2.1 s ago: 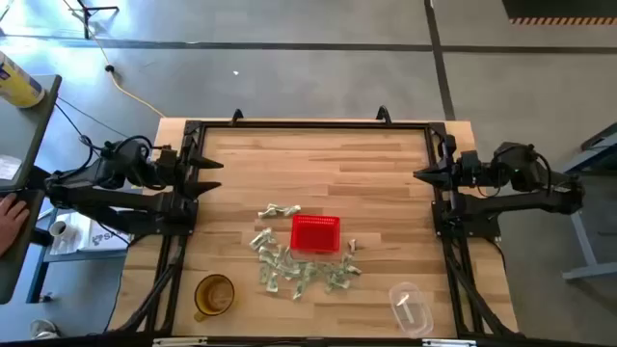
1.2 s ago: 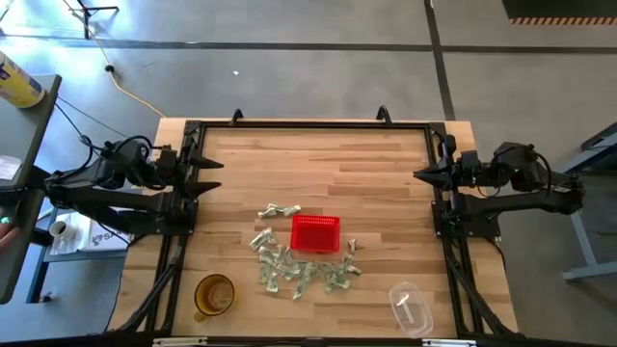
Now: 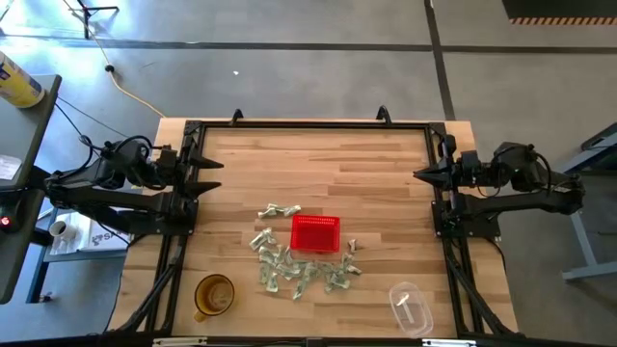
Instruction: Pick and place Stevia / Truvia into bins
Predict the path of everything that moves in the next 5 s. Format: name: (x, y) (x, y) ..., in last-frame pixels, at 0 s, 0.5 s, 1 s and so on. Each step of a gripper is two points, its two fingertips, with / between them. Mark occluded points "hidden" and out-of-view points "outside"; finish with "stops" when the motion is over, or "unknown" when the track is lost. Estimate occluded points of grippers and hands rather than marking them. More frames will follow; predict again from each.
robot's left gripper: (225, 166)/(222, 184) (225, 165)/(223, 183) (230, 151)/(223, 165) (258, 152)/(257, 158) (260, 186)/(264, 190) (255, 198)/(261, 209) (260, 201)/(268, 215) (261, 207)/(266, 217) (270, 217)/(271, 218) (311, 222)/(310, 224) (308, 229)/(309, 238)
robot's right gripper: (413, 175)/(413, 174) (413, 175)/(413, 174) (413, 161)/(413, 160) (429, 132)/(429, 131) (423, 120)/(423, 120) (369, 157)/(369, 156) (369, 181)/(376, 175) (370, 180)/(379, 172) (371, 180)/(378, 172) (375, 187)/(381, 178) (373, 216)/(373, 202)

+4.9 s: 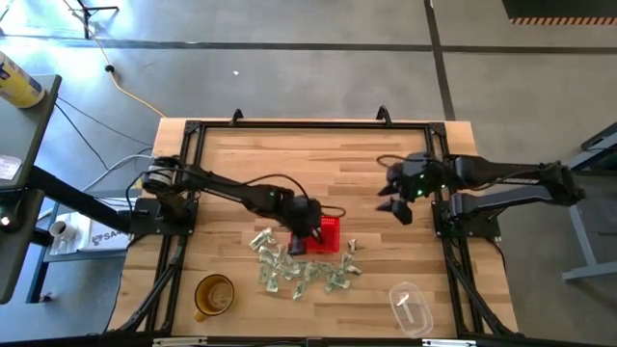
green and white sweetener packet: (352, 246) (352, 246) hidden hidden hidden hidden (327, 245) stops
green and white sweetener packet: hidden hidden (275, 204) (275, 204) (275, 204) hidden hidden hidden (320, 239) stops
robot's left gripper: (310, 231)/(310, 236) (279, 218)/(281, 234) (253, 216)/(256, 227) (246, 216)/(250, 225) (256, 204)/(260, 211) (268, 193)/(273, 207) (273, 195)/(275, 206) (285, 197)/(285, 197) (311, 231)/(311, 235) (282, 191)/(286, 202) (286, 203)/(287, 216)
robot's right gripper: (375, 210)/(376, 197) (367, 240)/(362, 225) (355, 254)/(347, 241) (360, 239)/(359, 239) (328, 230)/(327, 227) (329, 229)/(327, 214) (356, 217)/(358, 200) (370, 208)/(375, 191) stops

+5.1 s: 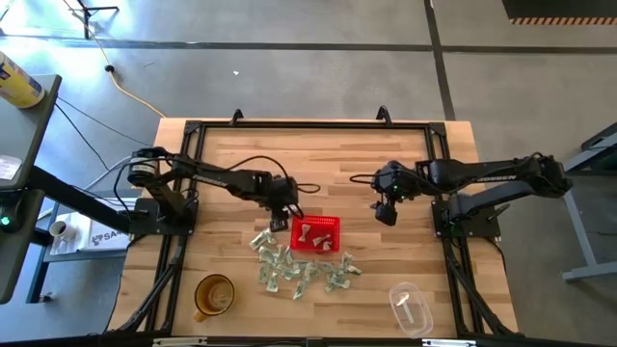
green and white sweetener packet: (291, 210) hidden (304, 207) (318, 228) (324, 241) stops
green and white sweetener packet: (346, 261) (346, 261) (346, 261) (346, 261) (346, 261) (346, 260) (345, 257) hidden (325, 229) stops
green and white sweetener packet: (259, 239) (259, 239) (259, 239) (259, 239) (259, 239) hidden hidden (259, 239) hidden hidden (323, 236)
robot's left gripper: (287, 205)/(289, 217) (289, 207)/(290, 213) (296, 206)/(296, 207) (313, 229)/(315, 239) (284, 231)/(288, 244) (260, 236)/(262, 245) (247, 235)/(248, 242) (252, 227)/(255, 237) (258, 230)/(264, 239) (293, 202)/(293, 202) (303, 224)/(309, 235)
robot's right gripper: (370, 206)/(375, 189) (368, 204)/(374, 188) (357, 216)/(360, 199) (358, 231)/(357, 214) (362, 262)/(353, 247) (349, 261)/(347, 256) (345, 242)/(345, 242) (335, 236)/(337, 231) (366, 228)/(368, 210) (385, 225)/(387, 211) (370, 233)/(371, 219)

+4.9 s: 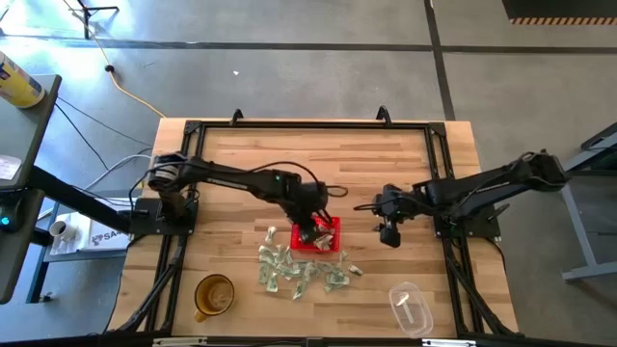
green and white sweetener packet: (270, 234) (270, 234) hidden hidden (308, 242) stops
green and white sweetener packet: (354, 270) (354, 270) (354, 270) (354, 270) hidden hidden (318, 239) stops
robot's left gripper: (310, 227)/(313, 234) (271, 223)/(282, 237) (267, 232)/(274, 237) (280, 221)/(280, 221) (297, 230)/(296, 237) (279, 214)/(278, 222) (257, 215)/(259, 221) (259, 233)/(265, 241) (271, 244)/(271, 256) (270, 249)/(269, 251) (299, 239)/(299, 240)
robot's right gripper: (372, 230)/(373, 216) (356, 226)/(357, 212) (358, 220)/(361, 207) (363, 272)/(364, 257) (350, 278)/(353, 266) (361, 272)/(362, 272) (324, 245)/(325, 237) (352, 240)/(355, 219) (374, 256)/(374, 235) stops

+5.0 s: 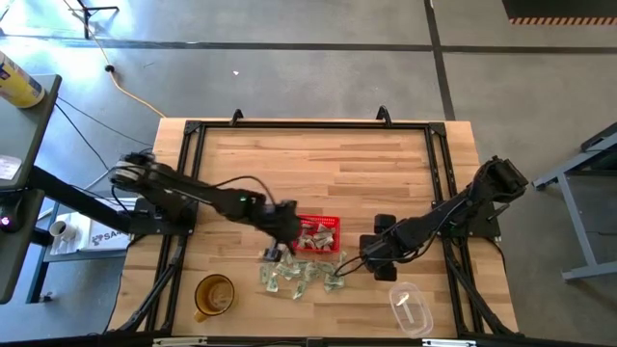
red plastic basket: (315, 233) (315, 233) (315, 233) (313, 233) (313, 233) (312, 233) (312, 233) (308, 232) (305, 233) stops
green and white sweetener packet: (327, 245) (327, 245) (325, 246) (324, 246) (324, 246) (322, 247) (322, 247) (318, 246) (316, 246) stops
green and white sweetener packet: (321, 238) (321, 238) (320, 238) (319, 238) (319, 238) (317, 239) (317, 239) (313, 238) (311, 239) stops
green and white sweetener packet: (324, 241) (324, 241) (323, 241) (322, 241) (322, 241) (320, 242) (320, 242) (316, 241) (314, 242) stops
green and white sweetener packet: (323, 236) (323, 236) (322, 236) (321, 236) (321, 236) (319, 237) (319, 237) (315, 236) (313, 237) stops
green and white sweetener packet: (308, 242) (308, 242) (306, 242) (305, 242) (304, 242) (303, 241) (303, 241) (300, 240) (297, 240) stops
green and white sweetener packet: (314, 238) (314, 238) (314, 238) (312, 238) (312, 238) (311, 238) (310, 238) (307, 237) (304, 238) stops
robot's left gripper: (299, 239)/(299, 240) (287, 216)/(288, 232) (255, 234)/(258, 248) (257, 234)/(259, 248) (257, 234)/(259, 248) (257, 234)/(258, 248) (257, 234)/(258, 248) (257, 233)/(259, 247) (257, 233)/(259, 247) (259, 232)/(260, 246) (278, 222)/(279, 235)
robot's right gripper: (376, 260)/(377, 239) (362, 274)/(358, 252) (349, 271)/(345, 250) (350, 270)/(345, 254) (343, 267)/(337, 253) (343, 269)/(335, 256) (340, 256)/(336, 249) (352, 248)/(352, 248) (317, 236)/(317, 233) (327, 234)/(327, 228) (328, 249)/(328, 245)

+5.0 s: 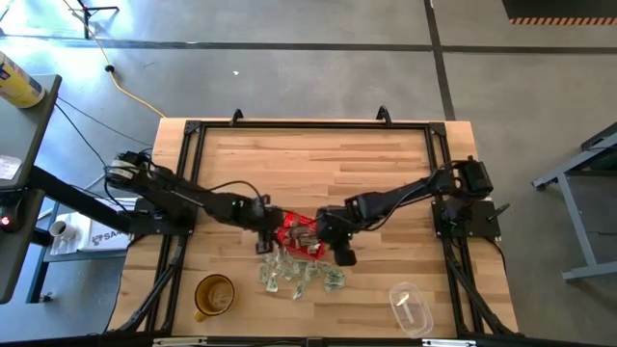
green and white sweetener packet: (312, 248) (317, 238) (319, 232) stops
green and white sweetener packet: (308, 241) (311, 233) (313, 228) stops
green and white sweetener packet: (310, 243) (313, 234) (315, 229) stops
green and white sweetener packet: (313, 232) (314, 224) (315, 219) stops
green and white sweetener packet: (309, 238) (312, 230) (314, 224) stops
green and white sweetener packet: (268, 257) (268, 257) (268, 257) (268, 257) (268, 257) (274, 252) (289, 239) (304, 226) stops
robot's left gripper: (278, 222)/(279, 235) (275, 215)/(277, 227) (264, 210)/(267, 222) (263, 248)/(260, 261) (265, 250)/(262, 261) (257, 246)/(257, 247) (289, 221)/(289, 222) (295, 211)/(295, 223) (260, 238)/(259, 252) (246, 252)/(247, 266) (242, 252)/(242, 266)
robot's right gripper: (328, 249)/(328, 245) (330, 216)/(331, 211) (348, 234)/(347, 229) (362, 235)/(362, 230) (360, 236)/(360, 231) (352, 237)/(352, 232) (349, 237)/(349, 232) (351, 239)/(351, 234) (362, 260)/(361, 255) (342, 264)/(342, 260) (336, 256)/(336, 256)

